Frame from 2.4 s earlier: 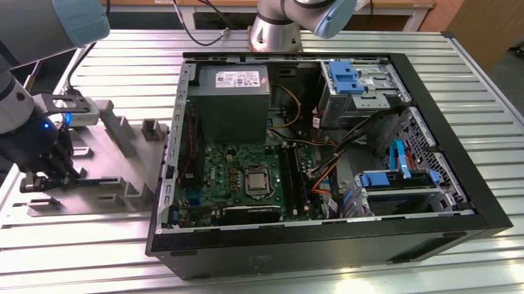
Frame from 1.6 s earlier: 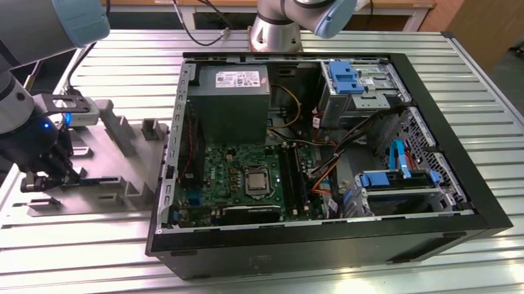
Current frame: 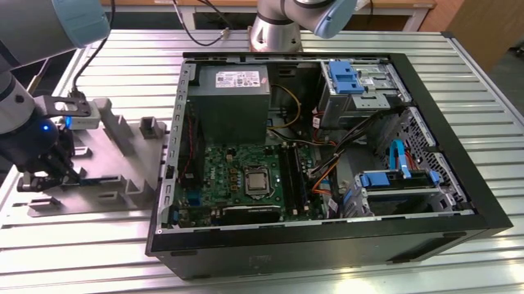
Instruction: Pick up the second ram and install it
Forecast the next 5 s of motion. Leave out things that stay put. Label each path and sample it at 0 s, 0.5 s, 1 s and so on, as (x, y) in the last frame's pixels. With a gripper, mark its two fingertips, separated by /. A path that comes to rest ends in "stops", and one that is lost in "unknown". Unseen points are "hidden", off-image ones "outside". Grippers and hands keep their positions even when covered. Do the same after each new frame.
blue RAM stick: (84, 181) (84, 182) (84, 182) (84, 182) (84, 183) (84, 183) (84, 183) (84, 183) (79, 179) (73, 174) (67, 168)
gripper: (77, 183)/(77, 184) (77, 183)/(77, 184) (77, 183)/(76, 184) (76, 183)/(76, 184) (76, 183)/(75, 184) (76, 183)/(75, 184) (76, 183)/(75, 184) (76, 183)/(75, 184) (72, 179)/(71, 180) (66, 174)/(66, 175) (59, 168)/(59, 169)

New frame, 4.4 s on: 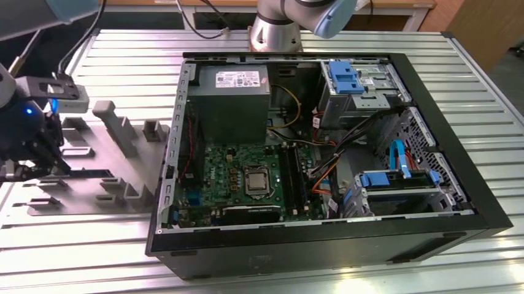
blue RAM stick: (74, 175) (68, 169) (61, 162) (53, 154) (44, 145) (35, 136) (26, 126) (17, 118) (9, 110) (13, 109) (23, 109)
gripper: (67, 175)/(67, 176) (61, 169)/(60, 170) (53, 162)/(53, 163) (45, 155)/(45, 156) (37, 146)/(36, 147) (27, 137)/(26, 138) (16, 128)/(16, 129) (4, 117)/(4, 118) outside (2, 111)/(1, 112) (16, 111)/(15, 112)

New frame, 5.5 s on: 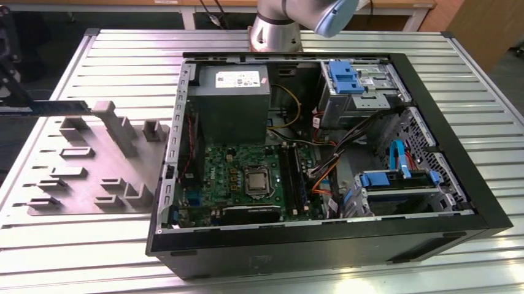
blue RAM stick: (37, 109) (54, 108) (72, 108) (91, 107) (110, 107) (128, 106) (146, 106) (163, 105) (180, 105) (196, 105) (210, 106)
gripper: (33, 111)/(33, 112) (52, 110)/(51, 111) (71, 110)/(70, 111) (89, 109)/(88, 110) (107, 109)/(106, 110) (124, 108)/(124, 109) (142, 108)/(141, 109) (159, 107)/(159, 108) (176, 107)/(176, 108) (193, 106)/(193, 107) (210, 106)/(210, 107)

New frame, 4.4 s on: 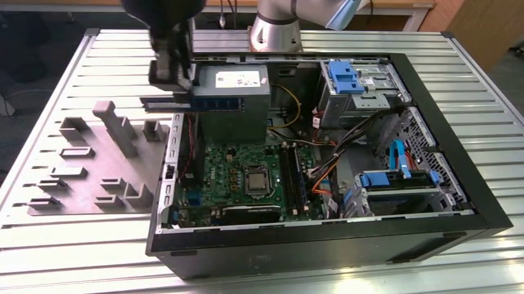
blue RAM stick: (193, 105) (207, 106) (221, 107) (235, 109) (249, 110) (255, 115) (261, 120) (264, 123) stops
gripper: (190, 107)/(190, 108) (206, 106)/(206, 107) (223, 106)/(223, 107) (235, 106)/(235, 107) (242, 110)/(242, 111) (251, 117)/(251, 118) (255, 121)/(255, 121) (258, 124)/(258, 125) stops

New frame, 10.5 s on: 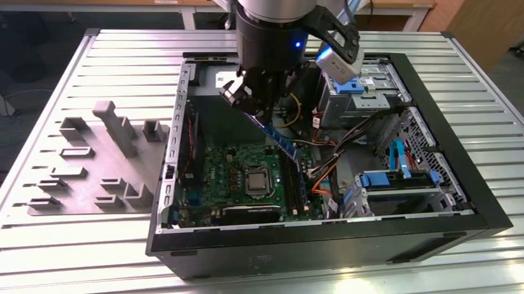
blue RAM stick: (269, 131) (269, 132) (269, 132) (269, 133) (269, 133) (268, 133) (268, 134) (268, 134) (269, 134) (274, 136) (281, 137)
gripper: (264, 125)/(263, 126) (264, 125)/(263, 126) (265, 126)/(264, 126) (265, 126)/(264, 126) (266, 127)/(265, 127) (267, 127)/(265, 127) (267, 128)/(266, 128) (268, 128)/(266, 128) (268, 128)/(267, 128) (274, 129)/(273, 129) (282, 130)/(281, 130)

